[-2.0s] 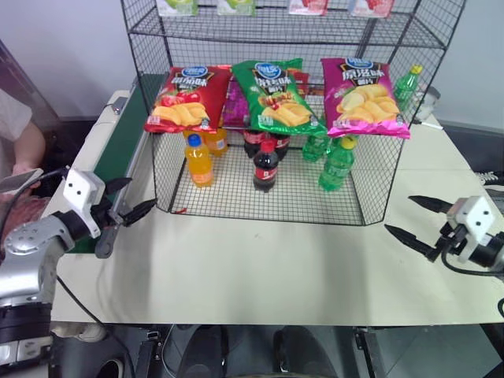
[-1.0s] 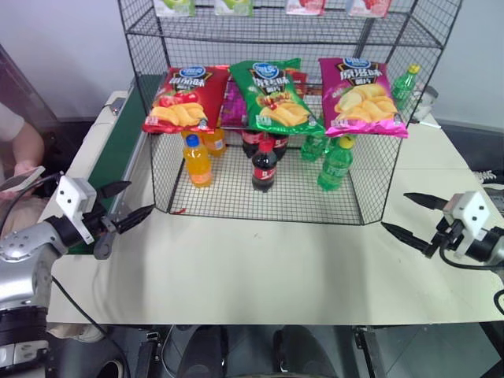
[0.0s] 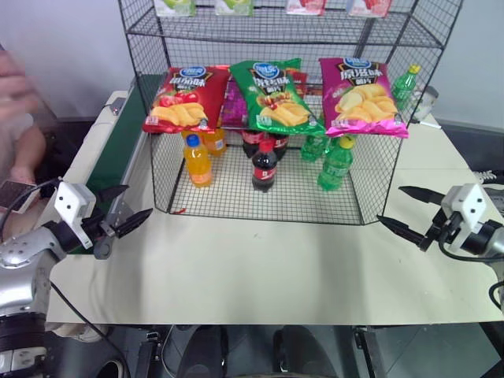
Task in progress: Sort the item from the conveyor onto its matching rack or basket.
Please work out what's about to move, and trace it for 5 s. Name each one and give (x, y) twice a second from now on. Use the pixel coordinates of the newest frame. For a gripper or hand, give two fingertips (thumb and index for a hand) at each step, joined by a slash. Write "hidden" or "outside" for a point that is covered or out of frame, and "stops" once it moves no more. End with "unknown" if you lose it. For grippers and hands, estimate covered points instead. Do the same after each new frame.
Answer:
green chip bag: (277, 97) (277, 97) (205, 105) (84, 95) (99, 77) (147, 98) (136, 107) (128, 120) (121, 138) (112, 157) (101, 179)
left gripper: (129, 186)/(154, 209) (130, 185)/(154, 207) (131, 184)/(155, 207) (132, 182)/(156, 206) (131, 178)/(155, 201) (130, 174)/(155, 197) (130, 177)/(154, 200) (125, 178)/(150, 201) (92, 186)/(124, 208) (67, 193)/(100, 218) (52, 204)/(83, 226)
right gripper: (398, 187)/(376, 215) (397, 187)/(375, 215) (394, 186)/(372, 214) (390, 185)/(369, 213) (389, 183)/(368, 212) (387, 184)/(367, 212) (386, 186)/(365, 215) (380, 187)/(360, 216) (343, 186)/(328, 219) (316, 190)/(307, 226) (307, 192)/(300, 231)
human hand: (41, 106)/(28, 81) (227, 80)/(254, 72) (169, 68)/(191, 50) (67, 41)/(92, 23) (95, 38)/(108, 45) (149, 91)/(161, 96) (151, 106)/(163, 111) outside outside outside outside

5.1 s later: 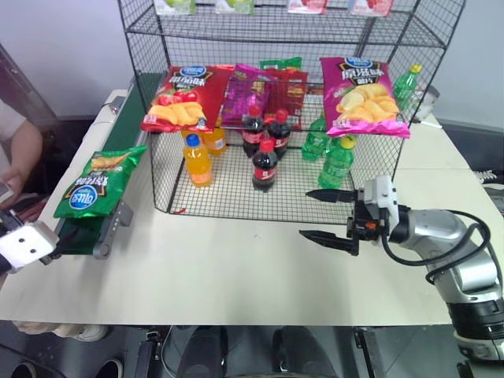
green chip bag: (99, 183) (92, 198) (96, 206) (112, 211) (129, 216) (174, 223) (208, 235) (220, 240) (227, 236) (250, 190) (269, 86)
left gripper: (49, 206)/(80, 228) (66, 212)/(82, 225) (83, 216)/(89, 222) (94, 214)/(100, 221) (104, 212)/(112, 220) (143, 217)/(151, 223) (172, 225)/(180, 231) (184, 227)/(193, 235) (177, 218)/(189, 234) (159, 191)/(164, 213) (152, 172)/(166, 192)
right gripper: (306, 193)/(298, 232) (320, 188)/(312, 226) (328, 184)/(318, 221) (324, 182)/(315, 218) (320, 180)/(312, 215) (299, 200)/(310, 236) (284, 220)/(306, 261) (275, 233)/(275, 272) (268, 243)/(270, 251) (284, 202)/(284, 209) (307, 104)/(305, 110)

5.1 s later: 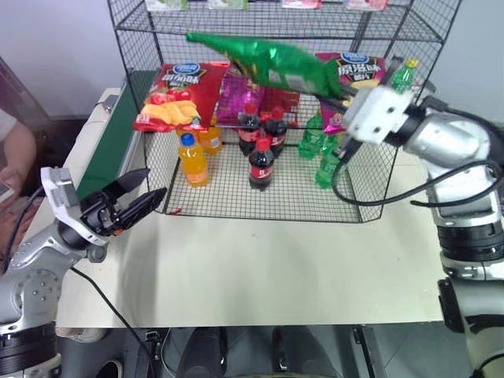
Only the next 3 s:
green chip bag: (272, 65) (275, 83) (275, 83) (264, 87) (257, 86) (257, 92) (261, 94)
left gripper: (150, 169)/(167, 188) (143, 159)/(169, 179) (142, 157)/(174, 178) (148, 159)/(178, 182) (150, 162)/(180, 185) (144, 169)/(174, 191) (118, 182)/(149, 201)
right gripper: (311, 84)/(309, 90) (306, 90)/(300, 98) (299, 86)/(286, 100) (281, 82)/(250, 115) (254, 78)/(236, 107) (254, 91)/(238, 126) (328, 161)/(315, 187)

